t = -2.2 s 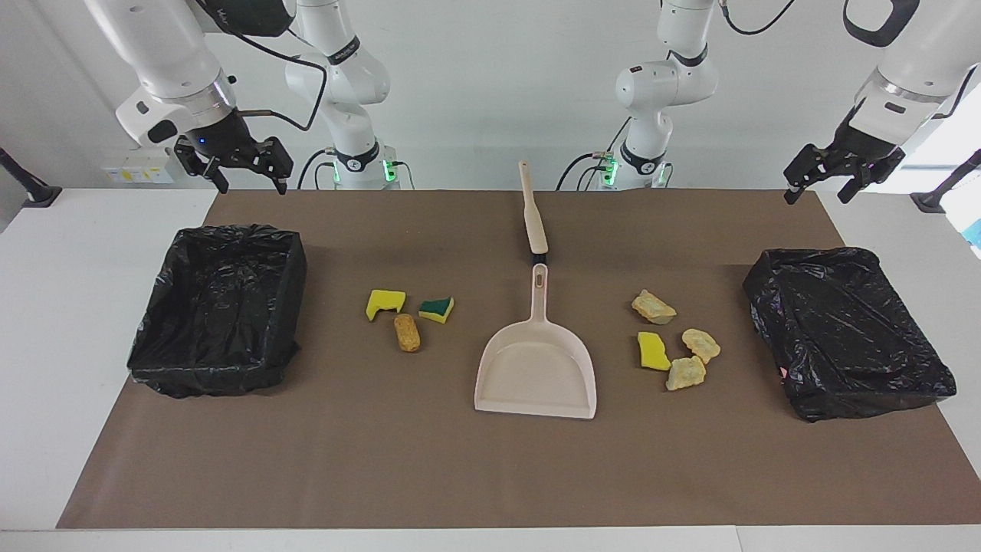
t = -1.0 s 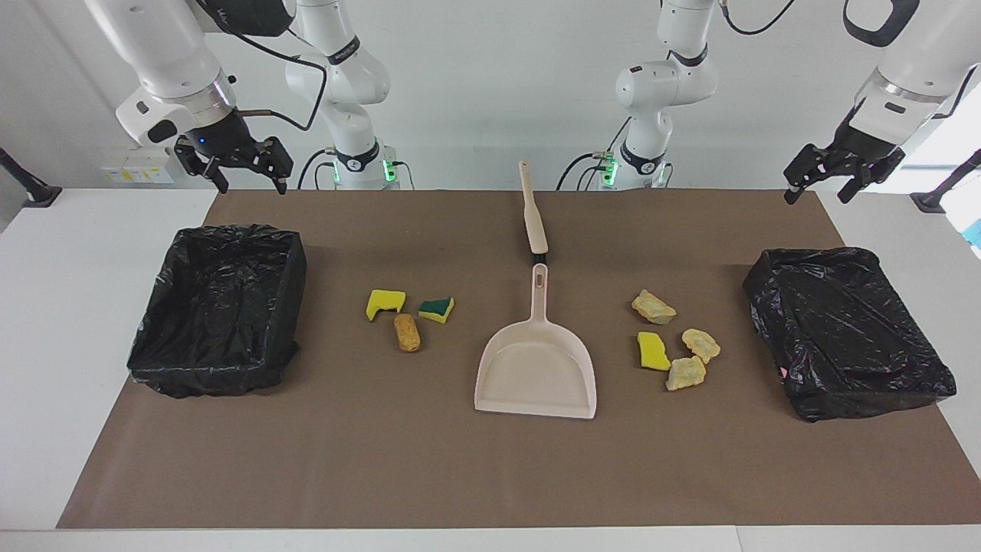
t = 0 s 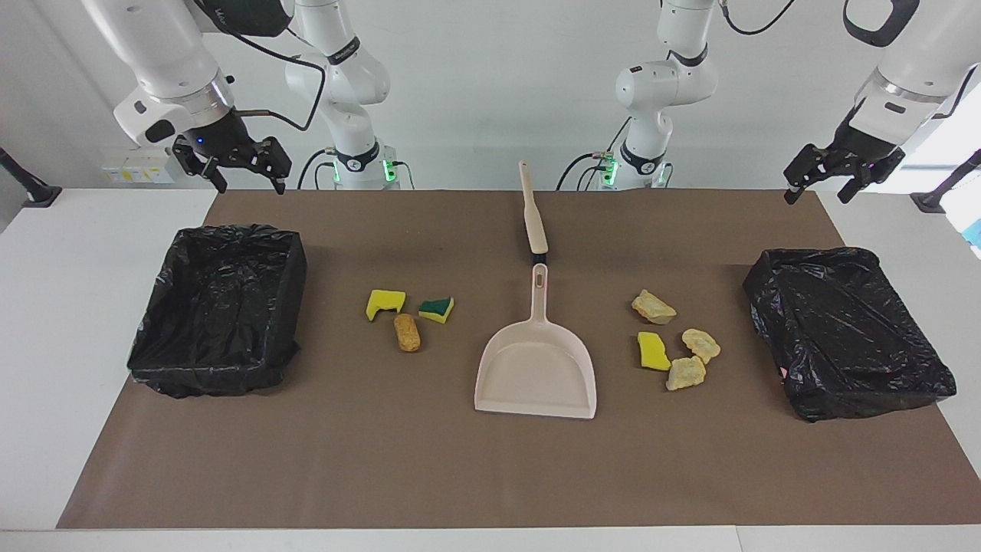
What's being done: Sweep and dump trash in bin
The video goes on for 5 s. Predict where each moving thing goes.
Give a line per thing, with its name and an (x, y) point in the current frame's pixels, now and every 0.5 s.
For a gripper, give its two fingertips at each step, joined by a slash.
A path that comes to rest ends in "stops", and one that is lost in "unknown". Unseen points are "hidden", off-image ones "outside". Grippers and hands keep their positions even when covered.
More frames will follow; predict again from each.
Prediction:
robot's left gripper: (793, 200)/(843, 198) (793, 200)/(843, 198) (793, 200)/(843, 198) (793, 200)/(843, 198) (793, 200)/(843, 198) (793, 200)/(843, 198) (793, 200)/(843, 198) (793, 200)/(843, 198) (746, 197)/(798, 196) (607, 171)/(653, 171) (545, 176)/(584, 175)
robot's right gripper: (226, 189)/(280, 191) (226, 189)/(280, 191) (226, 189)/(280, 191) (225, 189)/(279, 191) (225, 189)/(279, 191) (228, 189)/(282, 191) (228, 189)/(282, 191) (228, 189)/(282, 191) (224, 189)/(278, 191) (220, 186)/(274, 189) (262, 221)/(316, 219)

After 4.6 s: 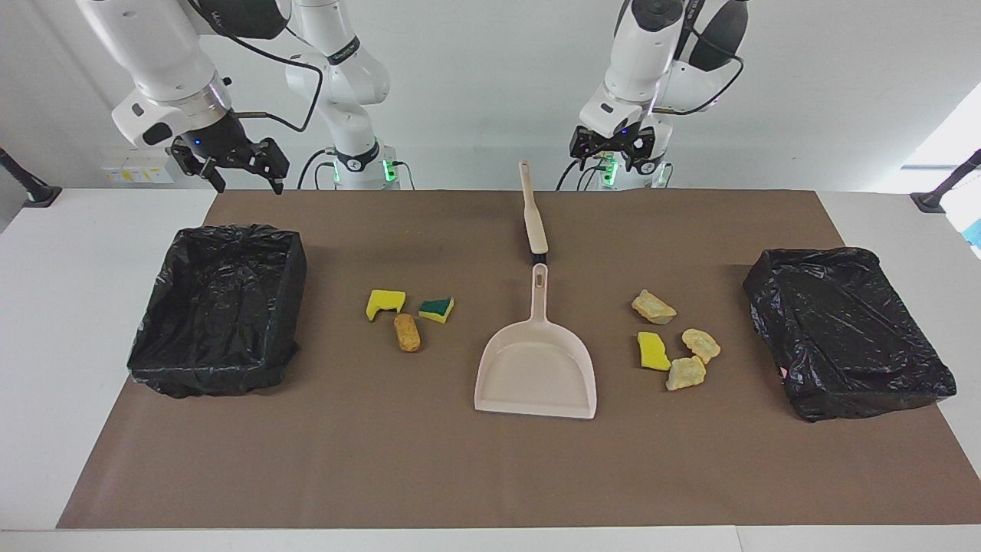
beige hand brush with black bristles: (533, 219) (533, 219) (533, 219) (533, 219) (533, 219) (542, 221) (582, 225) (651, 250) (697, 285) (727, 308) (729, 315)
robot's left gripper: (585, 169)/(628, 169) (537, 181)/(574, 179) (515, 193)/(551, 191) (508, 193)/(542, 191) (515, 195)/(537, 193) (530, 194)/(539, 193) (567, 189)/(578, 188) (668, 211)/(680, 212) (714, 250)/(726, 250) (711, 266)/(723, 266) (720, 278)/(732, 278)
robot's right gripper: (224, 189)/(277, 191) (284, 237)/(337, 233) (359, 280)/(408, 277) (382, 285)/(428, 282) (381, 284)/(428, 281) (378, 284)/(426, 281) (380, 288)/(428, 285) (457, 298)/(503, 297) (514, 292)/(555, 294) (517, 293)/(554, 294) (524, 291)/(552, 292)

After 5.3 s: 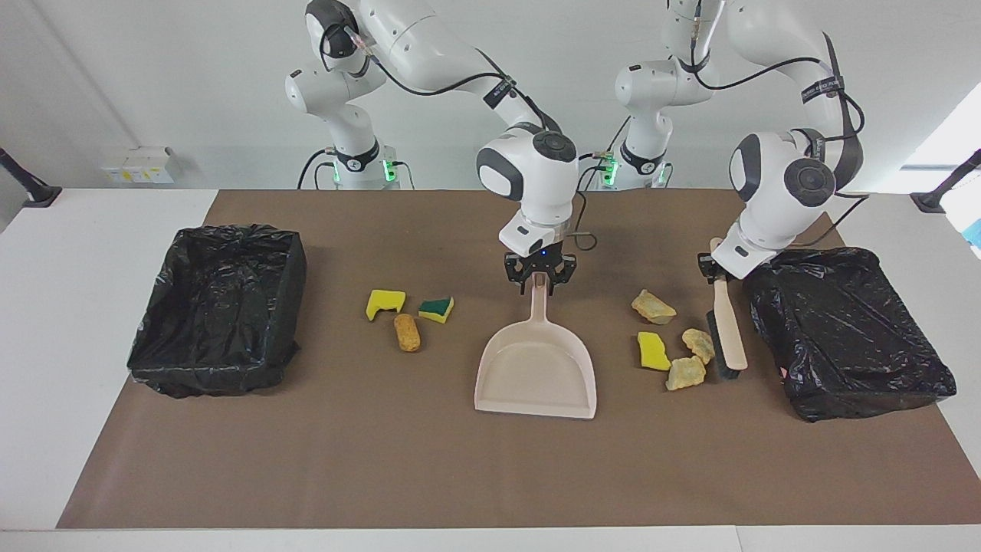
beige dustpan: (535, 360) (535, 360) (517, 358) (512, 343) (510, 330) (512, 327) (518, 316) stops
beige hand brush with black bristles: (725, 320) (713, 323) (678, 317) (691, 314) (701, 311) (657, 304) (602, 293) (572, 277) (661, 311) (702, 362) (664, 359)
yellow sponge piece: (653, 351) (653, 351) (638, 354) (633, 355) (631, 356) (624, 357) (601, 360) stops
tan bread piece: (653, 307) (653, 307) (639, 302) (637, 301) (637, 301) (625, 297) (585, 282) (576, 279) stops
tan bread piece: (701, 343) (699, 343) (663, 340) (656, 338) (655, 337) (638, 334) (580, 320) (546, 304) stops
tan bread piece: (685, 373) (685, 373) (660, 376) (655, 377) (654, 377) (653, 377) (653, 376) (653, 376) (653, 376) (653, 376) (639, 367)
robot's left gripper: (712, 282)/(723, 282) (700, 284)/(711, 284) (656, 279)/(668, 279) (691, 277)/(701, 274) (672, 278)/(682, 276) (647, 271)/(657, 270) (584, 258)/(595, 259) (566, 238)/(577, 240) (649, 266)/(661, 267) (694, 317)/(706, 319) (662, 317)/(674, 320)
robot's right gripper: (523, 293)/(549, 294) (526, 297)/(540, 297) (506, 292)/(520, 293) (468, 274)/(482, 269) (442, 289)/(450, 278) (451, 306)/(455, 295) stops

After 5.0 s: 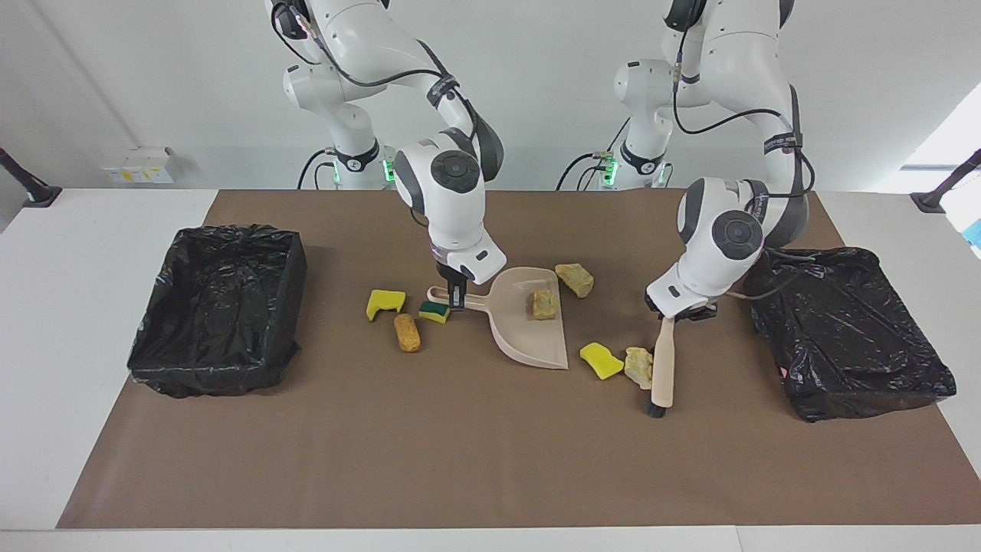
beige dustpan: (520, 314) (520, 314) (519, 312) (515, 298) (511, 277) (512, 273) (512, 273) (505, 276) (458, 288) (365, 295) (260, 282)
beige hand brush with black bristles: (664, 359) (599, 317) (594, 284) (607, 265) (589, 251) (560, 249) (567, 243) (601, 255) (630, 264) (597, 258) (545, 246)
yellow sponge piece: (601, 360) (556, 342) (536, 335) (532, 320) (527, 299) (524, 293) (518, 291) (512, 296) (461, 309) (363, 319) (254, 306)
tan bread piece: (575, 279) (573, 277) (571, 275) (570, 276) (568, 276) (544, 273) (540, 273) (534, 277) (491, 289) (401, 296) (296, 285)
tan bread piece: (544, 304) (533, 297) (524, 290) (521, 277) (516, 257) (507, 253) (506, 250) (500, 252) (456, 260) (367, 264) (268, 250)
tan bread piece: (639, 366) (576, 326) (546, 307) (544, 293) (537, 271) (525, 262) (520, 261) (515, 264) (470, 274) (381, 279) (280, 266)
robot's left gripper: (662, 317)/(674, 320) (589, 272)/(600, 274) (575, 247)/(586, 248) (586, 225)/(595, 221) (562, 222)/(571, 219) (548, 214)/(558, 214) (565, 203)/(575, 205) (591, 214)/(603, 216) (633, 227)/(645, 229) (588, 216)/(599, 217) (526, 215)/(536, 215)
robot's right gripper: (457, 310)/(458, 298) (457, 310)/(458, 297) (458, 309)/(459, 297) (453, 295)/(451, 283) (452, 276)/(451, 265) (455, 269)/(455, 258) (455, 268)/(455, 257) (454, 269)/(455, 258) (400, 277)/(403, 264) (288, 286)/(294, 272) (168, 265)/(177, 252)

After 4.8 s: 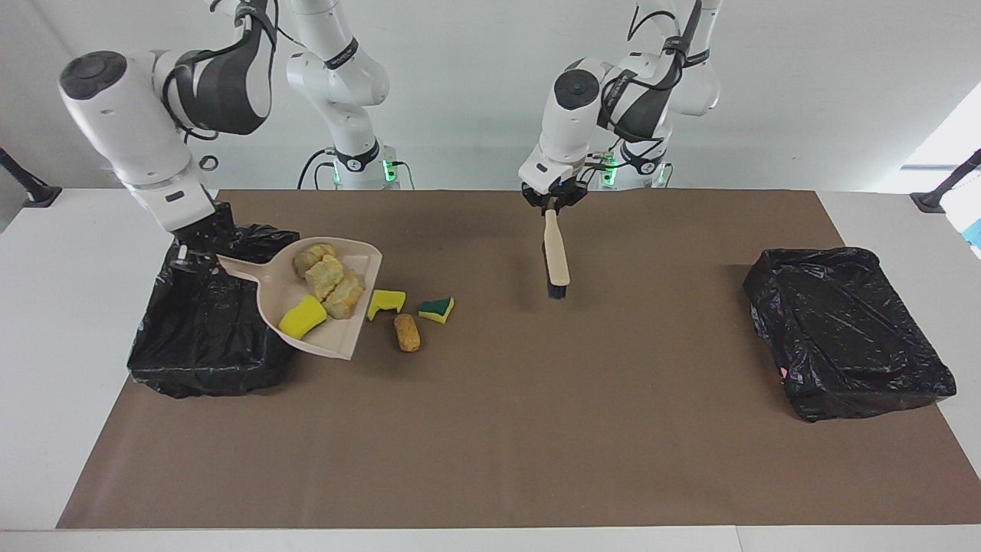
beige dustpan: (307, 293) (198, 267) (168, 256) (153, 242) (153, 242) (200, 250) (295, 271) (362, 317) (424, 350) (494, 365) (530, 372)
beige hand brush with black bristles: (555, 248) (531, 244) (530, 245) (530, 248) (530, 247) (530, 247) (530, 247) (530, 247) (530, 247) (530, 247) hidden
yellow sponge piece: (302, 317) (189, 290) (181, 288) (199, 294) (196, 313) stops
tan bread piece: (343, 294) (233, 273) (260, 298) (264, 307) stops
tan bread piece: (313, 261) (209, 237) (201, 241) (231, 268) (220, 274) stops
tan bread piece: (325, 276) (219, 253) (216, 260) (261, 286) stops
robot's left gripper: (543, 214)/(554, 214) (519, 214)/(529, 214) (520, 216)/(530, 215) (519, 221)/(531, 220) (518, 229)/(553, 226) (569, 248)/(607, 242) (651, 248)/(692, 246) (710, 220)/(757, 223) (730, 193)/(780, 197) (734, 201)/(784, 205) (732, 208)/(783, 211)
robot's right gripper: (223, 277)/(231, 263) (104, 245)/(113, 232) (72, 230)/(79, 217) (67, 216)/(74, 202) (44, 205)/(51, 191) (115, 214)/(124, 201) (223, 224)/(234, 212) (305, 250)/(320, 242) (394, 278)/(410, 275) (475, 295)/(490, 294) (531, 307)/(545, 307)

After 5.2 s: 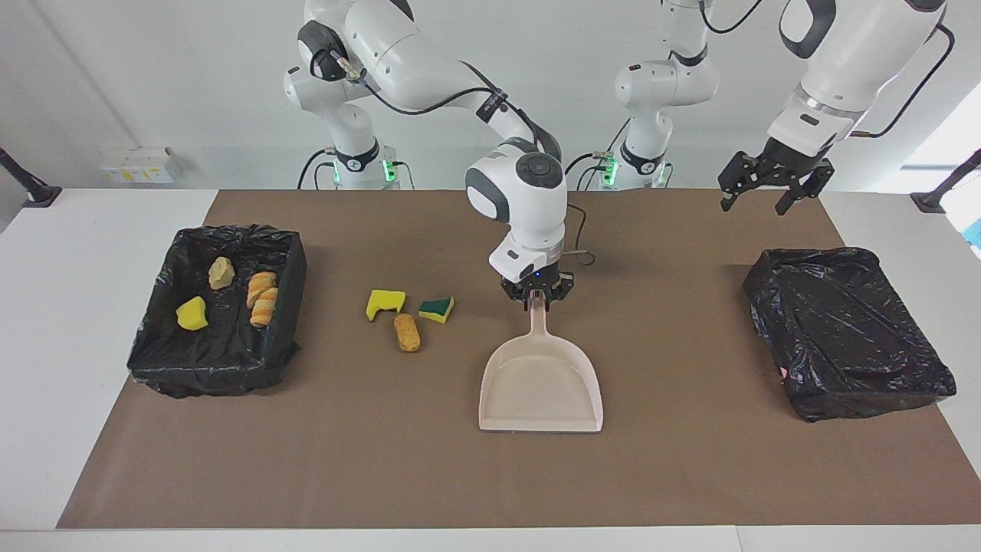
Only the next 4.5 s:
robot's left gripper: (728, 208)/(779, 211) (731, 209)/(782, 211) (739, 212)/(790, 214) (729, 207)/(780, 210) (724, 201)/(775, 207) (729, 195)/(781, 201) (731, 193)/(782, 198) (729, 193)/(781, 198) (729, 193)/(780, 199) (709, 225)/(760, 227)
robot's right gripper: (527, 309)/(546, 310) (490, 289)/(536, 292) (382, 263)/(435, 260) (265, 248)/(323, 242) (226, 231)/(284, 230) (206, 222)/(264, 223) (210, 220)/(266, 221) (230, 214)/(283, 214) (326, 209)/(375, 210) (432, 218)/(476, 221)

